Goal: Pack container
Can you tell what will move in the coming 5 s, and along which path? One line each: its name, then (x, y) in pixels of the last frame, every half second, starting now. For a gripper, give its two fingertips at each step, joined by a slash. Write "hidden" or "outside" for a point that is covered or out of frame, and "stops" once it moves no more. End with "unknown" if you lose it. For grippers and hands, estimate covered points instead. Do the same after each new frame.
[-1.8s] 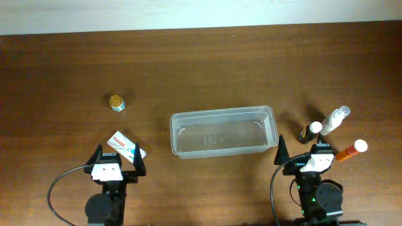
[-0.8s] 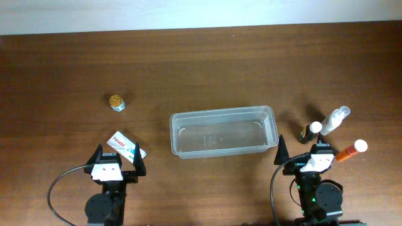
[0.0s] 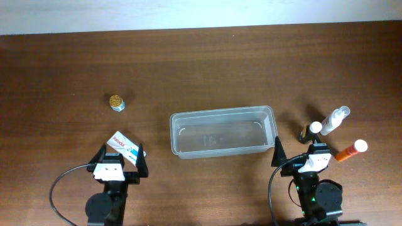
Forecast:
dark bottle with white cap: (310, 132) (310, 132) (310, 132) (310, 132) (310, 132) (310, 132) (307, 134) (278, 110) (273, 109) stops
robot's left gripper: (107, 145)/(140, 145) (105, 149)/(140, 150) (117, 147)/(149, 147) stops
robot's right gripper: (278, 138)/(310, 136) (284, 146)/(317, 145) (291, 120)/(326, 124) (292, 127)/(322, 135) (305, 131)/(323, 137) (311, 132)/(316, 133) (308, 131)/(312, 132) (287, 108)/(287, 108) (281, 110)/(281, 110) (280, 105)/(290, 104) (285, 98)/(308, 97)

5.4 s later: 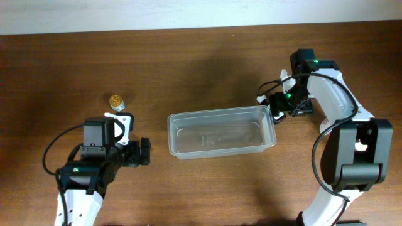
robot's right gripper: (271, 116)/(292, 115) (267, 115)/(288, 112) (269, 118)/(290, 115) (264, 119)/(285, 114) (266, 120)/(285, 115) (268, 120)/(283, 116) (270, 119)/(281, 116) (272, 116)/(282, 114) (283, 98)/(295, 94) (246, 121)/(255, 112) (241, 141)/(248, 133)

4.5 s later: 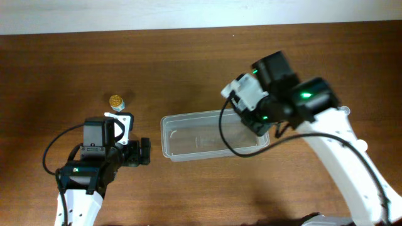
white spray bottle: (334, 121) (334, 121) (334, 121) hidden hidden (334, 121) (334, 121) (334, 121) (334, 121) (320, 117) (288, 112)
robot's right gripper: (244, 123)/(253, 114) (241, 141)/(248, 133) (240, 142)/(250, 131) (237, 134)/(249, 123) (284, 74)/(323, 72) (342, 95)/(375, 109) (332, 107)/(351, 116) (332, 109)/(347, 116) (334, 112)/(341, 116) (332, 112)/(336, 114) (289, 112)/(294, 111)

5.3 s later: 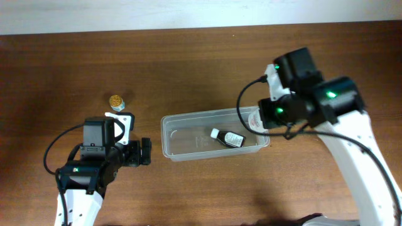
white spray bottle: (262, 119) (255, 122) stops
orange tube with white cap: hidden (351, 151) (351, 151) (351, 151) (351, 151) (349, 150) (345, 149) (296, 114) (260, 131) (259, 138) (258, 137)
robot's right gripper: (263, 116)/(268, 115) (250, 118)/(255, 118) (251, 119)/(264, 117) (354, 98)/(385, 118) (342, 132)/(366, 151) (345, 141)/(354, 149) (345, 143)/(348, 146) (296, 114)/(301, 115) (261, 131)/(265, 130) (257, 138)/(266, 138) (262, 114)/(288, 113)

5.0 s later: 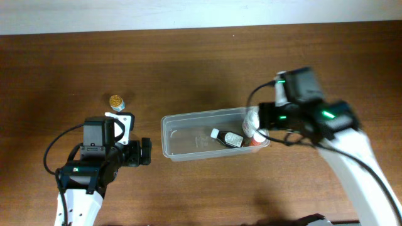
white Panadol box: hidden (126, 148) (127, 143) (136, 123) (178, 137) (193, 141) stops
small jar with gold lid: (117, 103) (117, 103) (117, 103) hidden (117, 103) (117, 103) (117, 103) (117, 103) (117, 103) hidden (160, 100)
robot's left gripper: (119, 145)/(150, 145) (112, 158)/(139, 142) (120, 157)/(132, 147) (133, 115)/(144, 113) (191, 124)/(200, 134) (165, 93)/(191, 113) (92, 81)/(125, 79) (107, 102)/(134, 99) (115, 105)/(130, 103) (119, 106)/(129, 104) (186, 105)/(195, 113)
robot's right gripper: (262, 114)/(288, 113) (297, 122)/(328, 130) stops

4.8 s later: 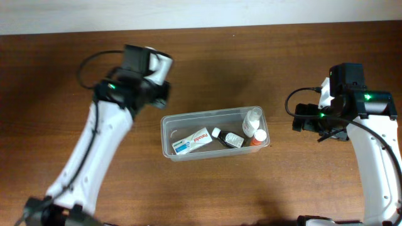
clear plastic container: (215, 134) (215, 134) (215, 132) (213, 129) (212, 126) stops
small jar with gold lid: (160, 100) hidden hidden hidden hidden (192, 121) stops
robot's left gripper: (157, 87)/(168, 92) (198, 121)/(205, 130) (197, 127)/(203, 136) (187, 115)/(200, 131) (180, 112)/(201, 132) (130, 91)/(165, 94) (104, 95)/(137, 90) (104, 96)/(138, 90) (105, 96)/(138, 91) (106, 96)/(140, 94) (101, 113)/(137, 112)
robot's right gripper: (295, 124)/(325, 131) (295, 124)/(325, 131) (295, 124)/(325, 131) (295, 124)/(325, 131) (295, 124)/(325, 131) (304, 136)/(315, 138) (264, 159)/(268, 158) (246, 157)/(250, 156) (247, 155)/(251, 154) (286, 117)/(313, 118) (305, 132)/(335, 136)

